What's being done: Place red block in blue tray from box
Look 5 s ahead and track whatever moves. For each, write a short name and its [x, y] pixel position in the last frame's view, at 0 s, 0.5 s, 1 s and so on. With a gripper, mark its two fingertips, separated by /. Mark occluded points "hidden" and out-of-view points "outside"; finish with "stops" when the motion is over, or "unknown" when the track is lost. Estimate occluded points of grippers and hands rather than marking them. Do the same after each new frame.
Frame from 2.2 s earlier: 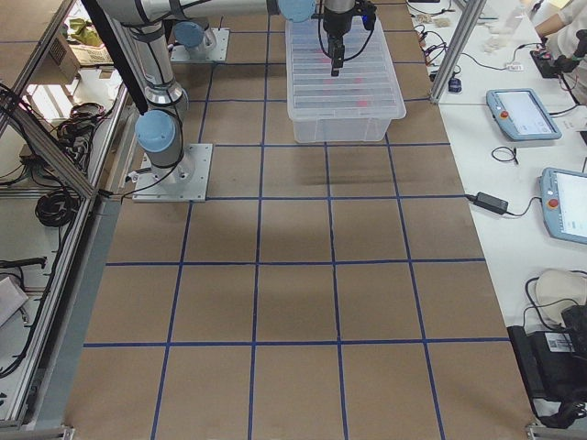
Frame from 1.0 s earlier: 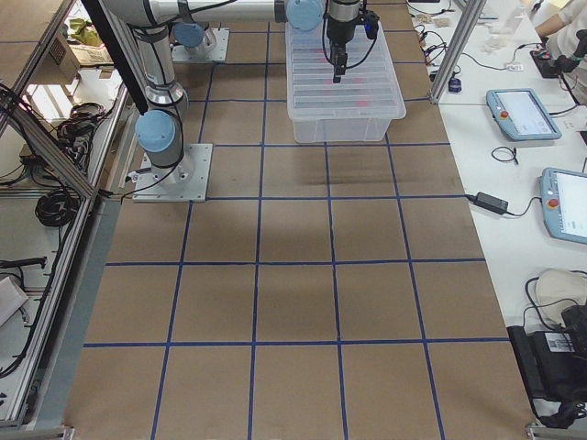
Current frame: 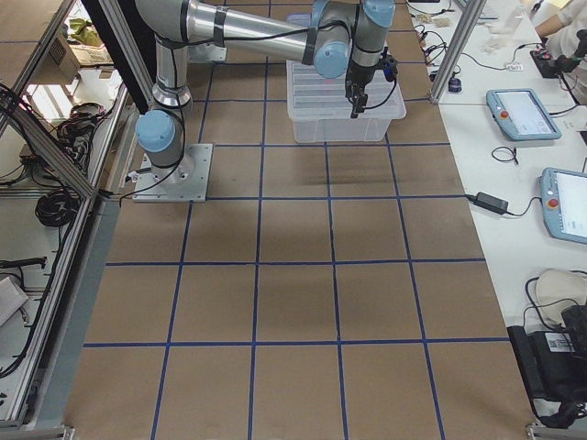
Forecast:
clear plastic box lid: [339, 64] [339, 64] [340, 66] [341, 71] [343, 81] [345, 92] [346, 98] [347, 104] stops
robot's left gripper: outside outside outside outside outside outside [320, 3]/[318, 14] [324, 19]/[323, 30] [325, 31]/[324, 42] [328, 39]/[326, 50] [329, 45]/[327, 55]
robot's right gripper: [348, 98]/[353, 118] [349, 109]/[354, 128] [349, 117]/[354, 136] [352, 126]/[357, 145] [355, 140]/[361, 161] [356, 150]/[363, 171] [358, 156]/[365, 177] [359, 163]/[366, 185] [359, 167]/[367, 188] [359, 167]/[367, 189] [365, 157]/[372, 179]

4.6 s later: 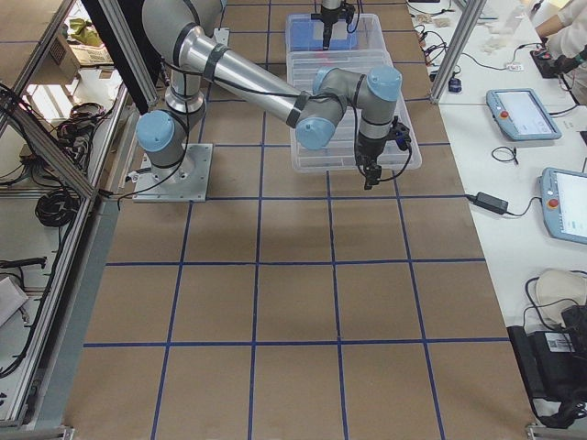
robot's left gripper: [328, 40]/[326, 51] [329, 46]/[327, 56] [328, 52]/[327, 62] [326, 59]/[325, 65] [327, 60]/[326, 63] [329, 50]/[329, 53] [328, 26]/[327, 30] outside outside [317, 6]/[317, 8] [317, 18]/[317, 21]
robot's right gripper: [359, 167]/[367, 188] [368, 154]/[375, 176] [367, 108]/[373, 129] [351, 58]/[352, 77] [339, 40]/[341, 58] stops

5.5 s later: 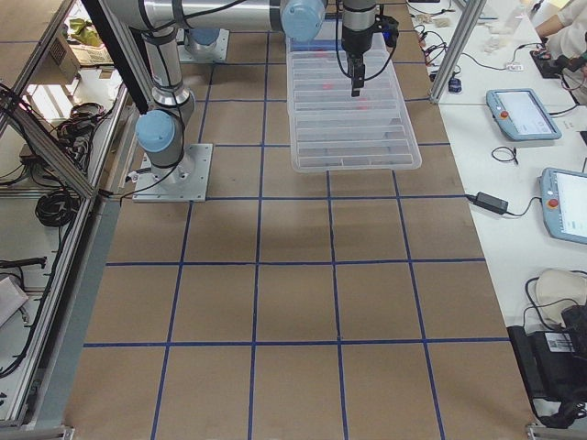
clear plastic box lid: [348, 108] [348, 108] [348, 108] [347, 106] [346, 99] [345, 92] [344, 84] [342, 70] [341, 66] stops
robot's left gripper: [316, 23]/[316, 26] [318, 18]/[317, 25] [320, 7]/[319, 16] outside outside outside outside stops
robot's right gripper: [352, 76]/[355, 96] [355, 123]/[362, 145] [356, 169]/[364, 194] [355, 181]/[361, 207] [354, 174]/[360, 198] [357, 159]/[364, 182] [358, 140]/[365, 161] [357, 123]/[364, 143] [357, 115]/[364, 134] [363, 101]/[370, 120] [348, 60]/[354, 77]

